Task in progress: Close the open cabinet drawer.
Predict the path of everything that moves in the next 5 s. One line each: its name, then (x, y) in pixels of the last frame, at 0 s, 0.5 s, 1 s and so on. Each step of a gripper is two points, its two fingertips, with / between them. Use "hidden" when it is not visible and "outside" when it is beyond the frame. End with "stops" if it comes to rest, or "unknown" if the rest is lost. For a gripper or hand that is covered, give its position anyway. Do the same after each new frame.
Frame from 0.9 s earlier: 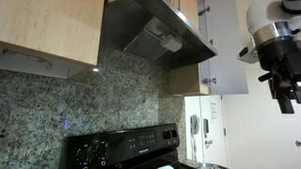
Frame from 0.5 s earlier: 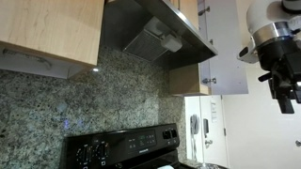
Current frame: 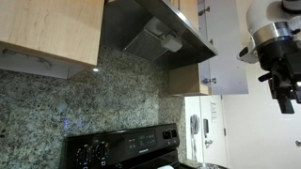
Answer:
black two-finger robot gripper: (288, 113)/(299, 103) (287, 112)/(299, 102) (283, 104)/(297, 97) (275, 92)/(287, 84) (256, 57)/(259, 41) (245, 37)/(243, 15) (243, 35)/(239, 15) (240, 32)/(234, 15) (237, 27)/(231, 10) (239, 14)/(234, 2) (242, 18)/(238, 5)

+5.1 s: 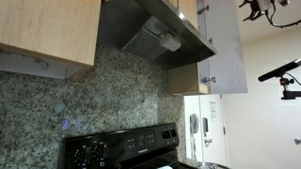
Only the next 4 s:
wooden cabinet door with white inside: (226, 46) (226, 46) (226, 46) (226, 46) (226, 46) (225, 46) (223, 45) (215, 44) (212, 44)
black two-finger robot gripper: (243, 21)/(239, 7) (243, 34)/(238, 23) (247, 47)/(243, 37) (247, 56)/(244, 48) (245, 58)/(241, 50) (247, 57)/(241, 49) (246, 54)/(240, 46) (233, 51)/(224, 43) (231, 45)/(219, 35)

